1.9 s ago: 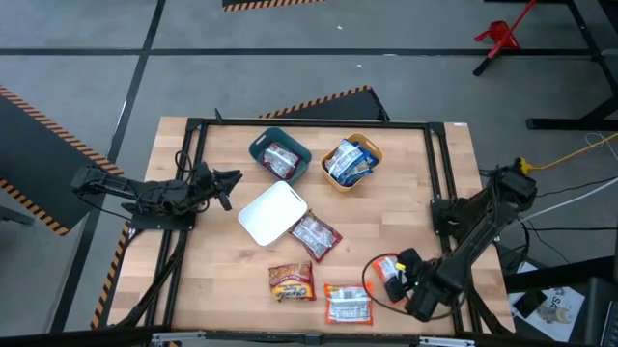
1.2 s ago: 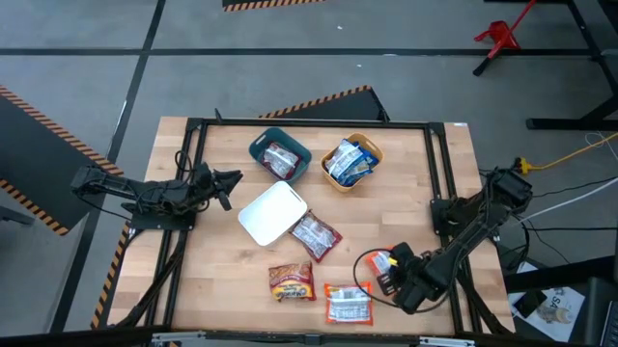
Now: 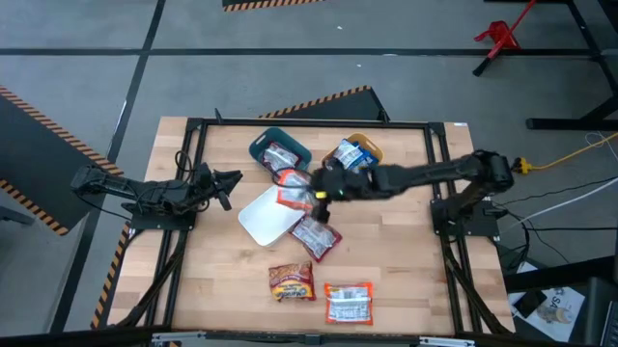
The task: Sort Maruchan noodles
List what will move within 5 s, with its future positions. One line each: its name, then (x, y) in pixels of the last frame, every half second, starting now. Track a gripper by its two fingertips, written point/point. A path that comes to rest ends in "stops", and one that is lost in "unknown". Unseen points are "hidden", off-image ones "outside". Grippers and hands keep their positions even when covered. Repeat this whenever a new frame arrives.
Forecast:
orange noodle packet: (297, 190) (268, 205) (272, 214) stops
orange noodle packet: (349, 304) (349, 304) (349, 304) (349, 304) (349, 304) (349, 304) (355, 303) (358, 296) (334, 264) (303, 215) (284, 202)
robot's right gripper: (306, 190)/(306, 190) (273, 198)/(273, 198) (276, 208)/(276, 208) (290, 211)/(284, 202) (341, 254)/(341, 238) (325, 295)/(327, 278) (336, 304)/(340, 288) (341, 290)/(341, 289) (321, 264)/(321, 264) (291, 216)/(291, 216) (270, 197)/(270, 197)

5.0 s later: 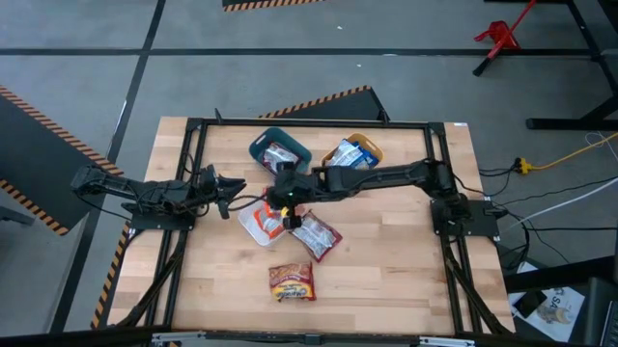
orange noodle packet: (284, 202) (276, 215) stops
dark red noodle packet: (315, 235) (315, 235) (315, 235) (315, 235) (313, 237) (310, 240) (307, 236) (298, 199) (283, 148) (281, 155) (283, 159)
robot's right gripper: (270, 197)/(270, 197) (266, 211)/(266, 209) (286, 218)/(286, 202) (325, 248)/(330, 232) (324, 251)/(331, 235) (322, 246)/(325, 241) (323, 250)/(323, 250) (313, 210)/(313, 209) (296, 154)/(296, 154) (296, 163)/(297, 161) (288, 172)/(292, 160)

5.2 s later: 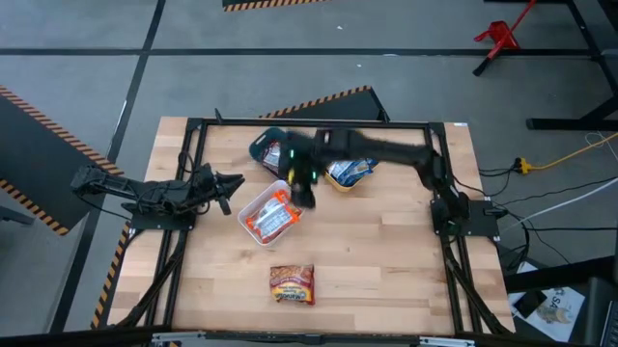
red and yellow noodle packet: (292, 284) (292, 284) (292, 284) (293, 281) (290, 280) (285, 272) (281, 160) (282, 155) (283, 150) stops
robot's left gripper: (242, 176)/(243, 179) (244, 181)/(245, 184) (244, 182)/(246, 185) (244, 182)/(246, 185) (244, 182)/(246, 185) (244, 182)/(246, 185) (244, 182)/(246, 185) (243, 179)/(245, 182) (241, 176)/(243, 179) (241, 172)/(242, 174) (228, 155)/(230, 158)
robot's right gripper: (289, 200)/(289, 186) (299, 272)/(294, 256) (309, 284)/(301, 261) (306, 284)/(301, 266) (305, 273)/(305, 272) (302, 263)/(302, 263) (301, 166)/(301, 166) (297, 153)/(297, 153) (296, 156)/(299, 151) (300, 137)/(303, 128) (383, 125)/(383, 111)

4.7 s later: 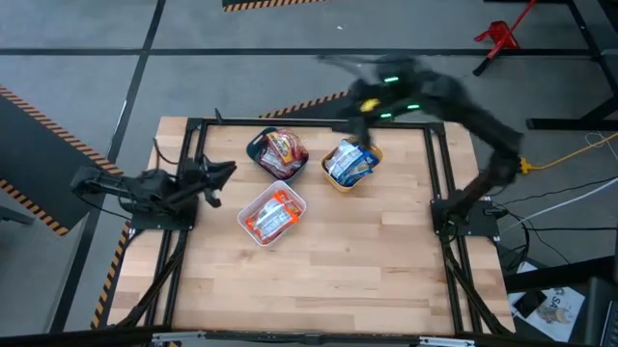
robot's left gripper: (236, 163)/(237, 166) (227, 155)/(229, 159) (237, 176)/(239, 180) (237, 185)/(238, 188) stops
robot's right gripper: (328, 131)/(330, 121) (394, 143)/(395, 130) (387, 177)/(386, 168) (381, 185)/(382, 179) stops

